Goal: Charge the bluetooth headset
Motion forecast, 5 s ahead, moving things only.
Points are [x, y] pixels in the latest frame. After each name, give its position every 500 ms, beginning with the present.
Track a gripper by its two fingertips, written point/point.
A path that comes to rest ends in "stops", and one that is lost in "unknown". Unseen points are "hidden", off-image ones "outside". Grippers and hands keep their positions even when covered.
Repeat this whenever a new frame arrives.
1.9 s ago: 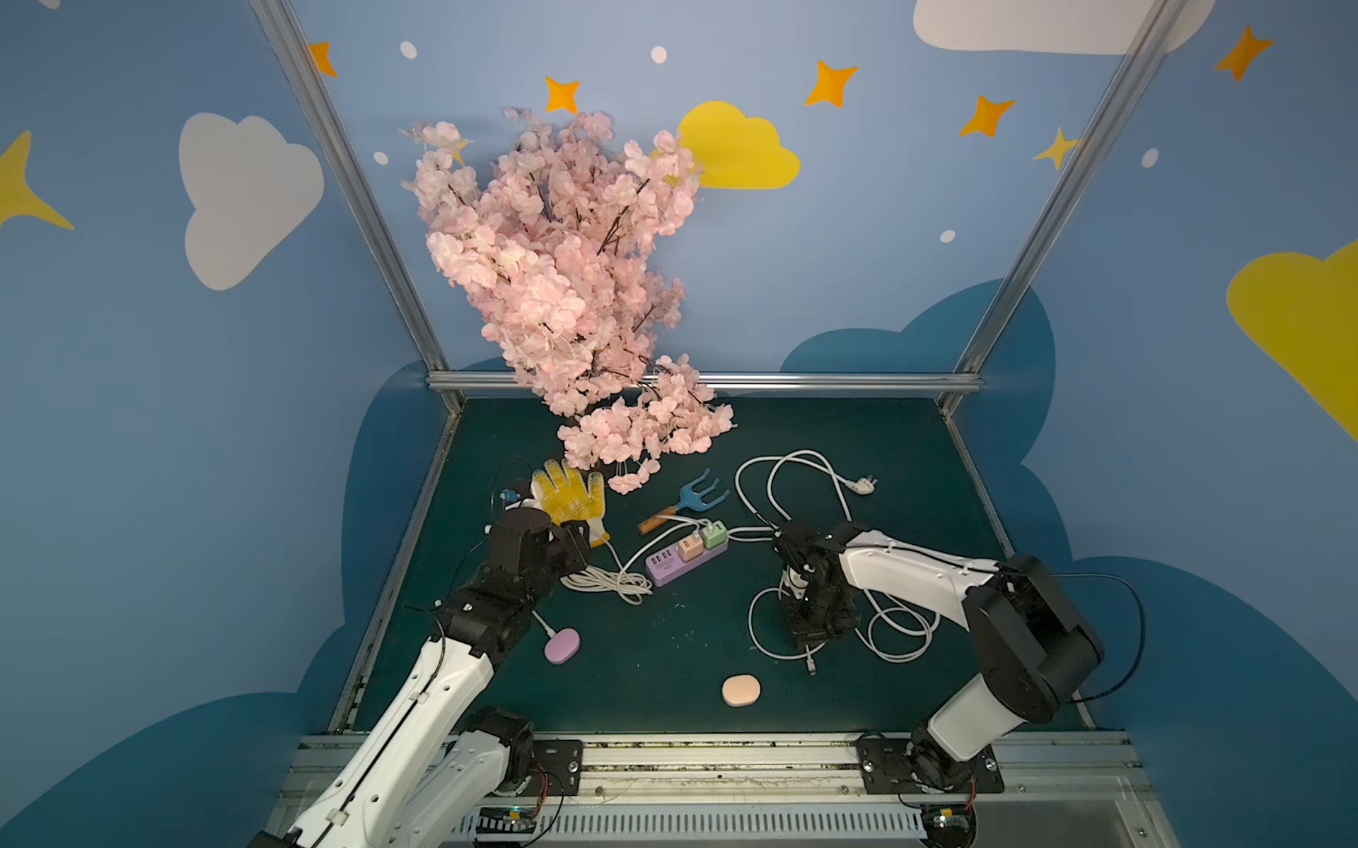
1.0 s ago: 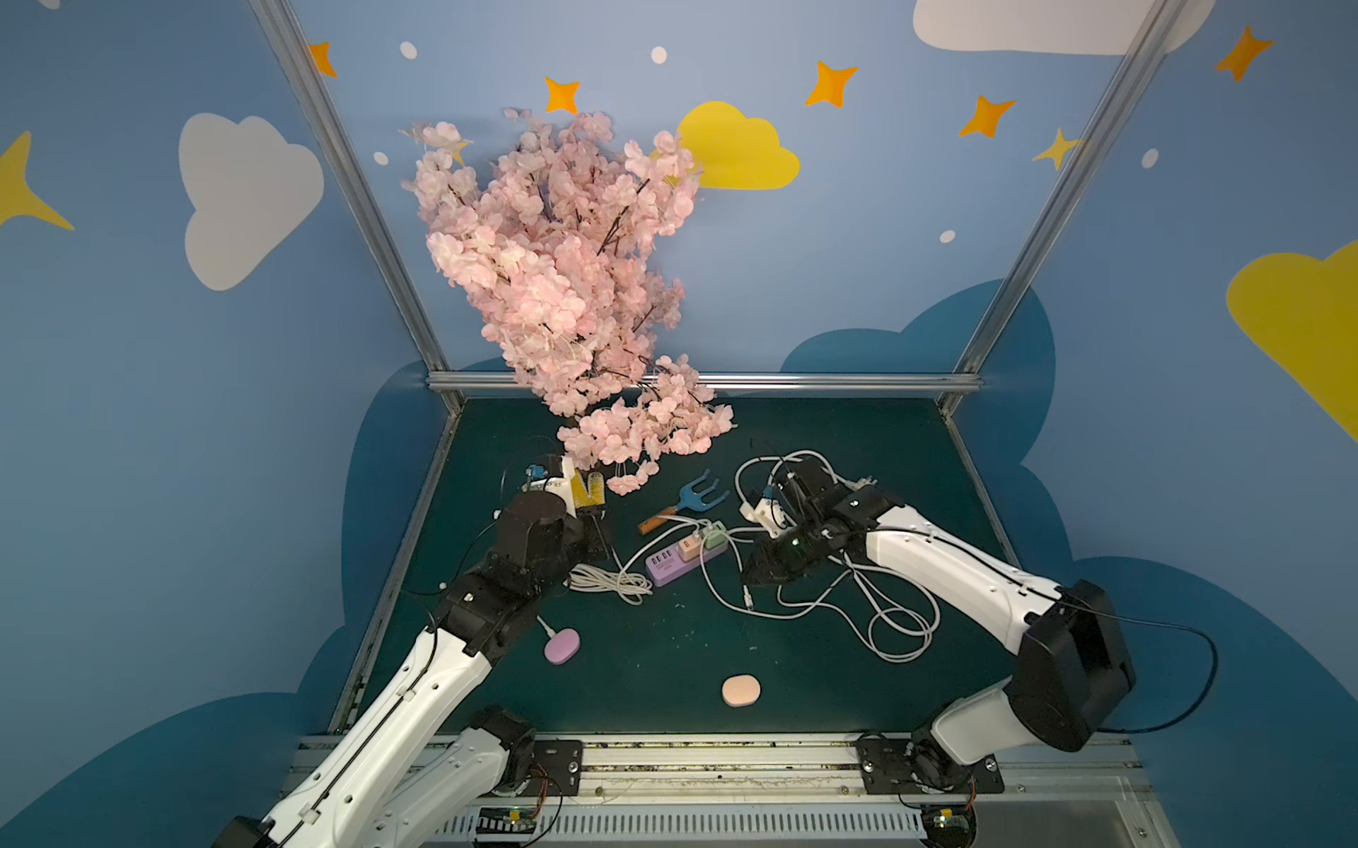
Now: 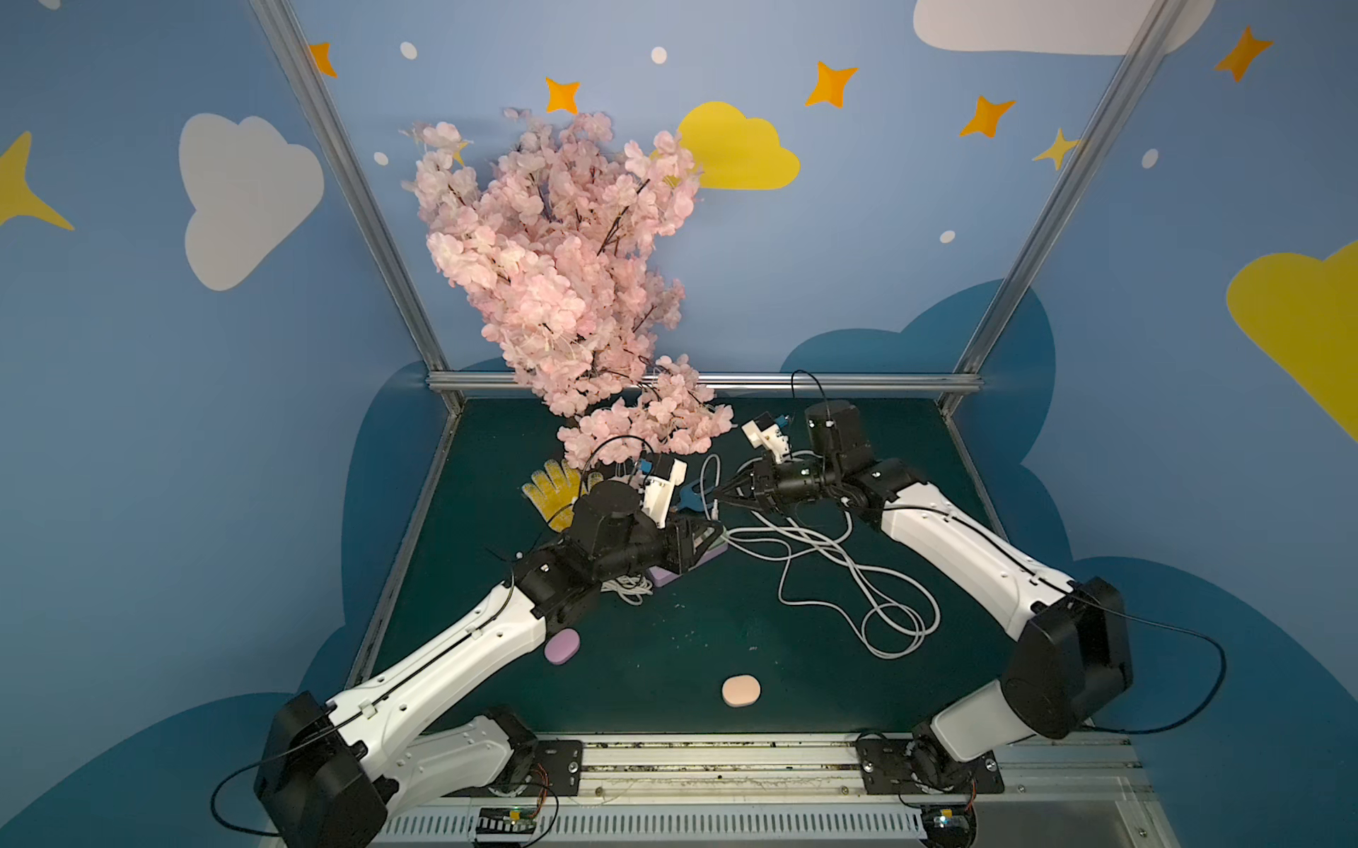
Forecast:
left gripper: [728, 543]/[719, 524] [728, 536]/[721, 515] [724, 535]/[721, 513] [715, 536]/[715, 515] [719, 536]/[717, 519] [715, 532]/[716, 514] [710, 527]/[712, 505] [706, 522]/[708, 497] [709, 523]/[713, 501] [709, 517]/[711, 500] [704, 504]/[703, 495]

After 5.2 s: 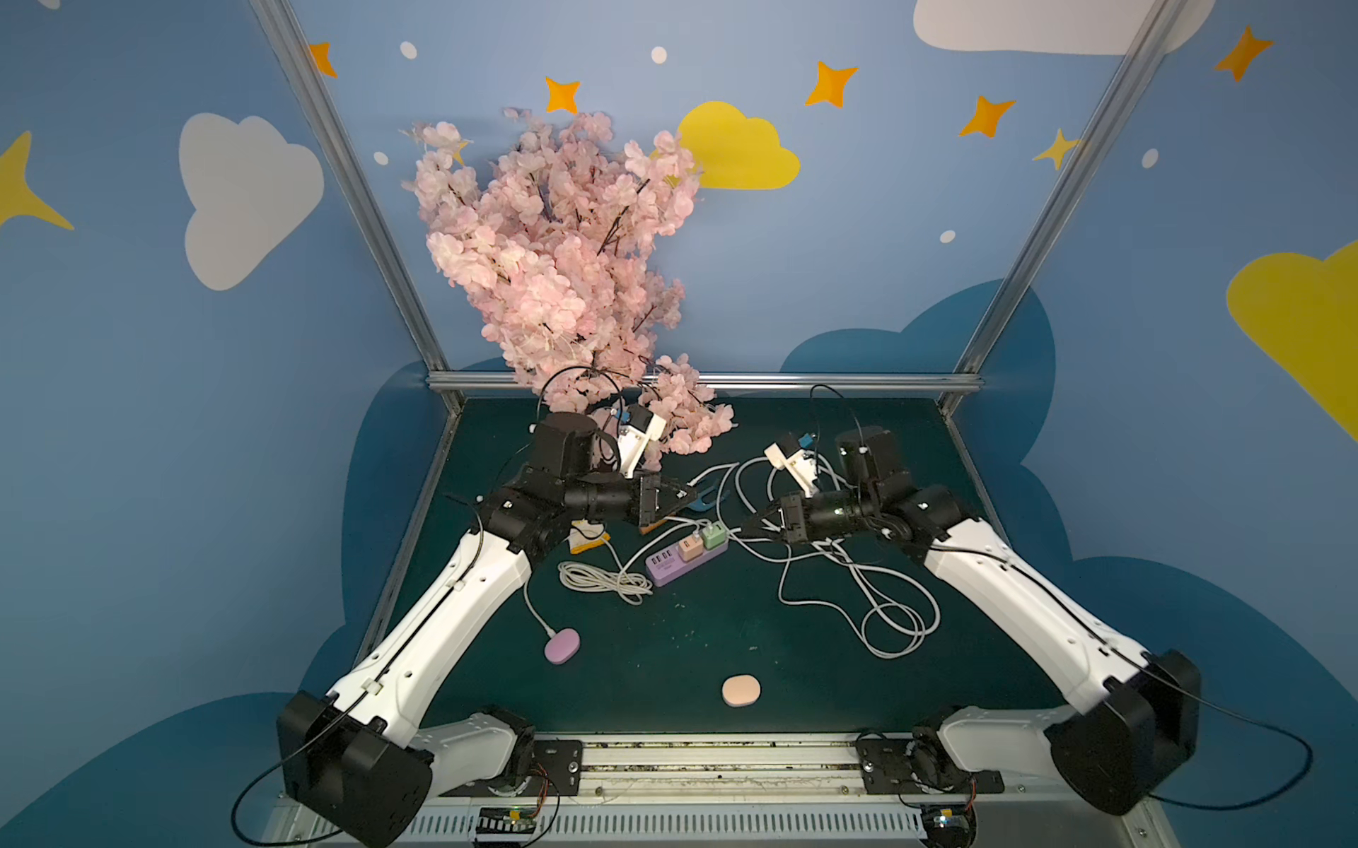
left gripper: [700, 498]/[698, 492] [718, 526]/[718, 519] [724, 539]/[724, 532] [726, 540]/[726, 532] [728, 543]/[728, 535] [729, 543]/[729, 537] [723, 532]/[723, 525] [714, 516]/[713, 507] [717, 520]/[716, 509] [715, 527]/[717, 513] [708, 532]/[717, 517]
right gripper: [749, 515]/[757, 534] [735, 510]/[750, 536] [720, 508]/[735, 534] [714, 520]/[727, 542] [707, 516]/[723, 539] [704, 512]/[722, 536] [709, 515]/[723, 536] [709, 513]/[721, 537] [710, 514]/[721, 538] [715, 519]/[722, 543] [720, 524]/[722, 545]

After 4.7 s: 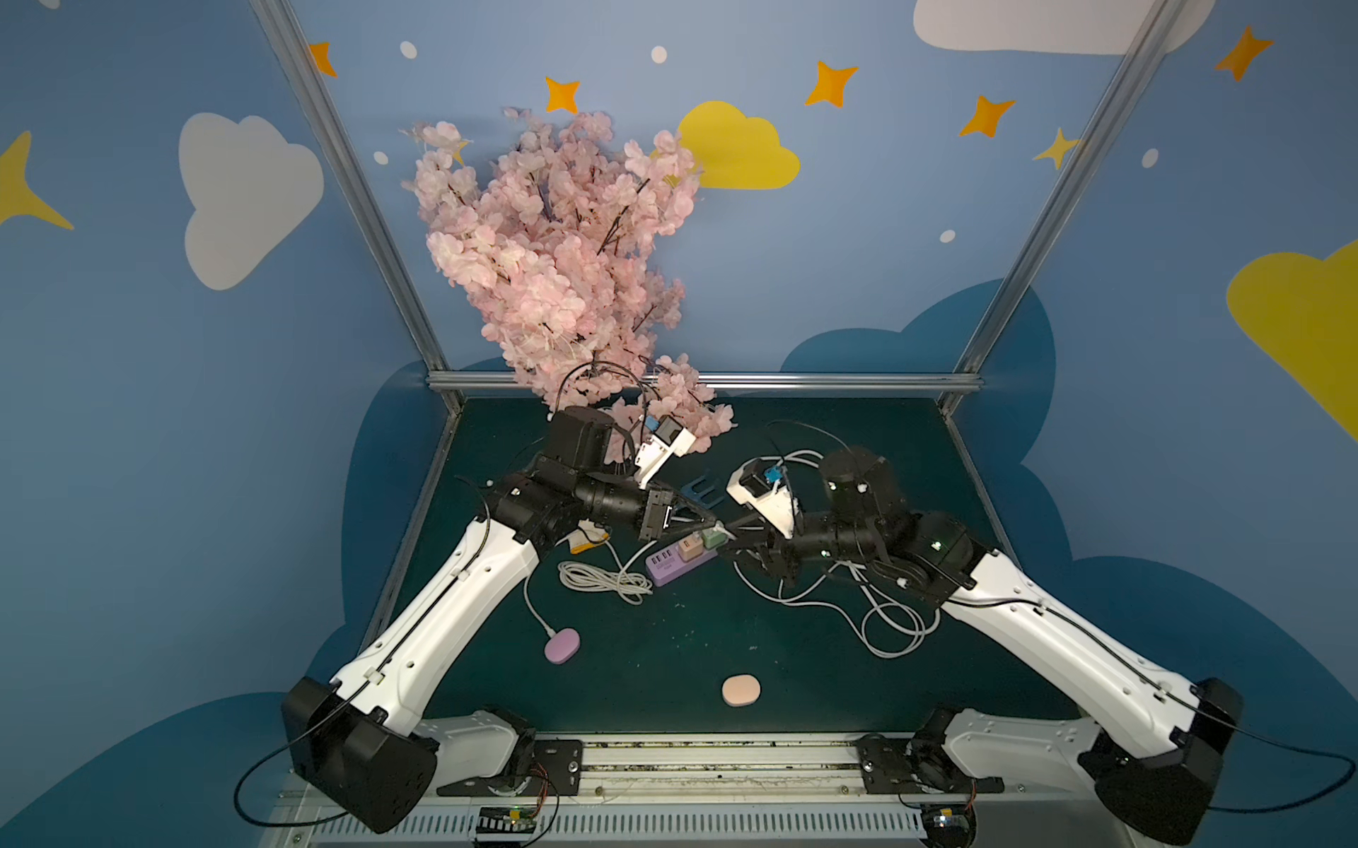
left gripper: [709, 532]/[717, 517] [708, 531]/[717, 516] [707, 530]/[717, 516] [707, 530]/[717, 515] [717, 553]/[725, 538] [724, 621]/[740, 602] [727, 695]/[755, 671] [731, 713]/[762, 686] [736, 685]/[764, 661] [747, 685]/[772, 665] [751, 681]/[777, 676]
right gripper: [721, 526]/[724, 549] [719, 523]/[722, 542] [716, 520]/[720, 535] [714, 519]/[718, 530] [731, 527]/[734, 534] [768, 540]/[771, 547] [801, 553]/[806, 559] stops

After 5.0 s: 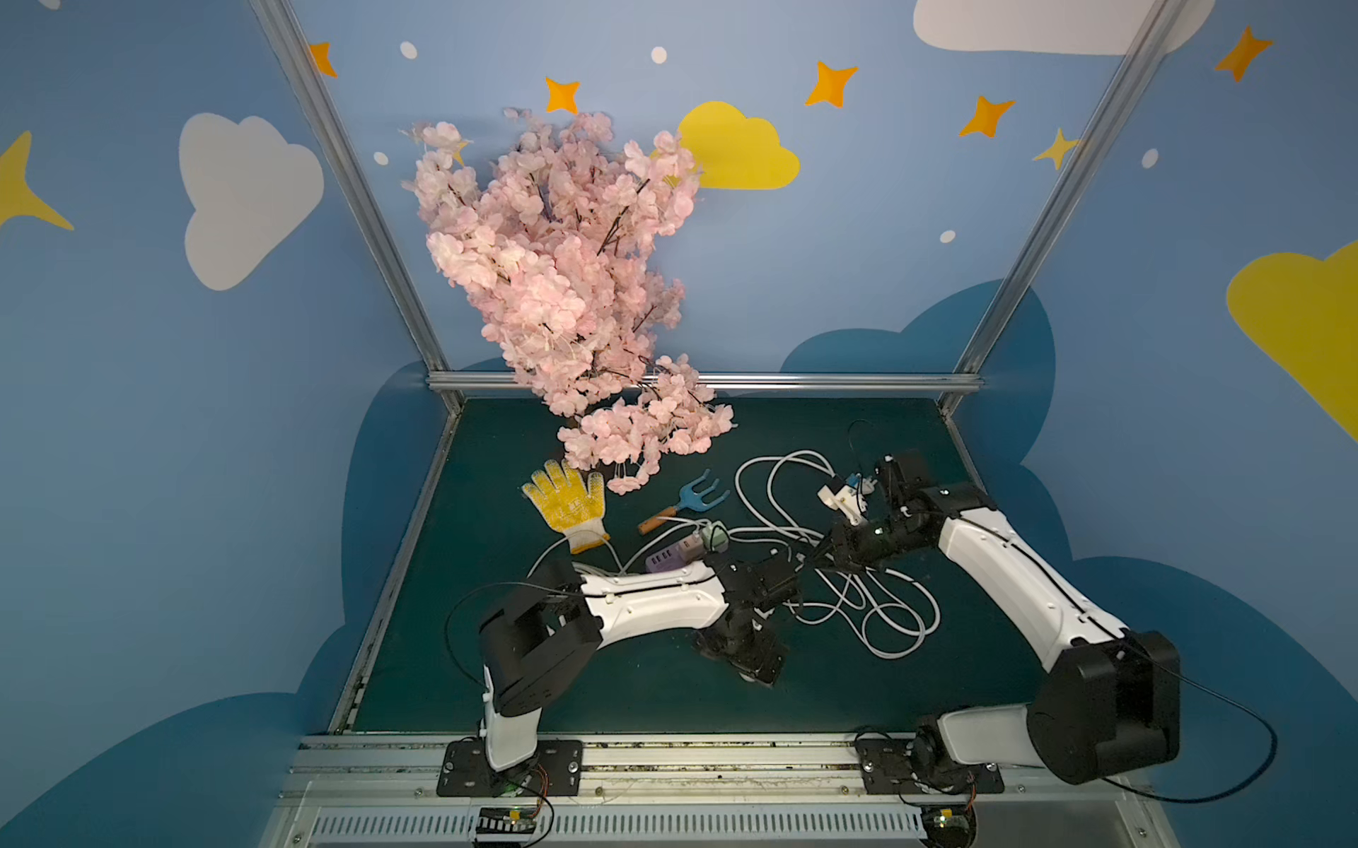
peach earbud case: hidden [749, 661] [749, 661] [749, 661] [749, 661] [746, 660] [725, 620] [703, 579] stops
left gripper: [751, 681]/[777, 676] [741, 656]/[771, 658] [735, 649]/[767, 653] [734, 652]/[766, 658] [734, 655]/[764, 662] [733, 653]/[761, 662] [720, 623]/[738, 620] [707, 591]/[716, 577] [703, 581]/[711, 569] stops
right gripper: [806, 553]/[811, 560] [808, 553]/[812, 560] [808, 553]/[813, 560] [808, 553]/[813, 560] [808, 553]/[813, 560] [808, 553]/[813, 560] [779, 558]/[782, 564] [745, 566]/[747, 573] [728, 584]/[730, 590] stops

